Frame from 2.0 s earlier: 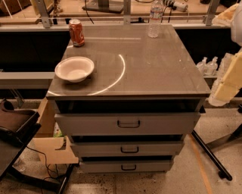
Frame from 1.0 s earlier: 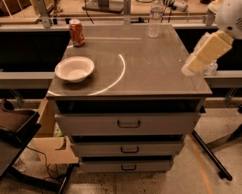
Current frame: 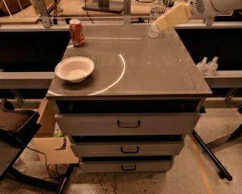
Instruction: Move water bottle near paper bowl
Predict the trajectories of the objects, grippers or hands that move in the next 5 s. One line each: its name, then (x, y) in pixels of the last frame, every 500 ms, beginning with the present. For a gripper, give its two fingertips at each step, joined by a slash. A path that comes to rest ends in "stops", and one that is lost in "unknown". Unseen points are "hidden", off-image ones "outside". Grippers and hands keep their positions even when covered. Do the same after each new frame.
robot gripper with yellow fingers: (154, 28)/(185, 0) (147, 25)/(180, 0) (144, 26)/(176, 0) (142, 27)/(174, 2) (140, 28)/(172, 3) (138, 29)/(169, 5) (138, 30)/(167, 8) (138, 31)/(166, 16) (137, 30)/(166, 18) (137, 28)/(166, 17) (137, 27)/(166, 16)

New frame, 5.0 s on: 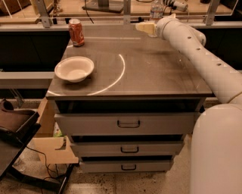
clear plastic water bottle: (155, 18) (155, 18) (155, 18) (155, 18) (155, 18) (155, 18) (155, 18) (148, 18) (147, 18) (147, 18) (150, 14)
robot gripper with yellow fingers: (137, 27)/(166, 16) (137, 27)/(166, 17) (137, 28)/(165, 18) (136, 28)/(164, 18) (135, 28)/(163, 18) (135, 27)/(162, 18) (137, 25)/(160, 17) (142, 22)/(153, 18) (143, 22)/(152, 19) (142, 22)/(152, 19) (144, 18)/(155, 15)

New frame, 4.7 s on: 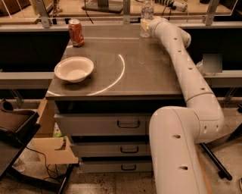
clear plastic water bottle: (147, 17) (152, 12) (157, 7) (163, 3) (169, 2) (166, 8) (163, 14) (160, 17) (160, 27) (156, 39) (148, 50)
robot gripper with yellow fingers: (141, 22)/(152, 19) (146, 16)/(157, 13) (151, 9)/(162, 7) (156, 4)/(168, 2) (163, 1)/(175, 0) (159, 9)/(173, 6) (155, 17)/(170, 12) (152, 21)/(167, 15) (152, 33)/(167, 27) (149, 46)/(164, 40) (141, 58)/(155, 51)

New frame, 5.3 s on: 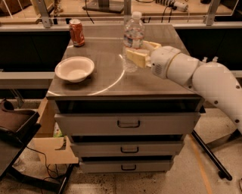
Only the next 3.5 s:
clear plastic water bottle: (133, 43) (118, 37) (114, 36) (114, 42) (114, 47) (113, 53) (112, 59) (112, 59)
robot gripper with yellow fingers: (127, 53)/(141, 44) (113, 48)/(126, 37) (108, 47)/(121, 36) (109, 52)/(122, 41) (109, 57)/(122, 46) (109, 62)/(121, 51) (108, 69)/(120, 58) (108, 69)/(120, 58)

